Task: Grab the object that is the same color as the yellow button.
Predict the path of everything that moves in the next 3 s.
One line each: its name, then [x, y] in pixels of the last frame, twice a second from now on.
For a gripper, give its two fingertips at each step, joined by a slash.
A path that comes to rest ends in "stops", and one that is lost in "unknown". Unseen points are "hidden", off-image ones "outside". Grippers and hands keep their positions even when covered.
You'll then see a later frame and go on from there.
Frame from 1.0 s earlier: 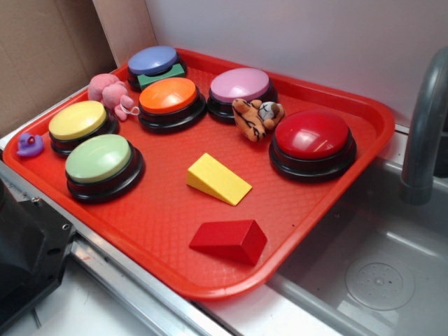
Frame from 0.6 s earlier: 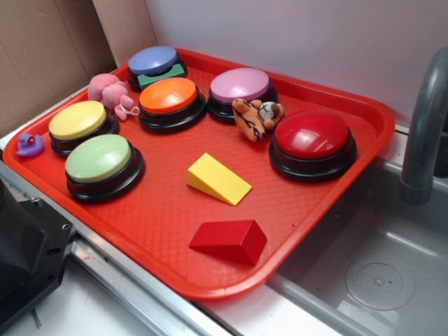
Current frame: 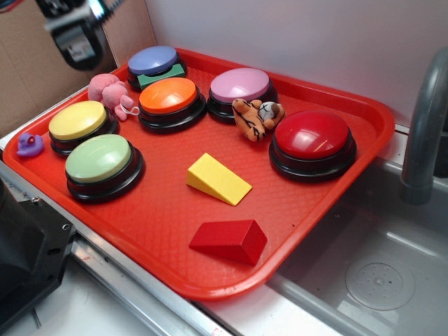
yellow wedge block: [217, 180] [217, 180] [217, 180] [213, 168] [208, 149] [202, 129] [198, 118]
robot's right gripper: [109, 28]/[107, 59] [191, 81]/[162, 119] [231, 135]/[194, 168] [235, 165]/[199, 197] [236, 172]/[207, 198] [231, 171]/[204, 195] [176, 94]/[172, 114]

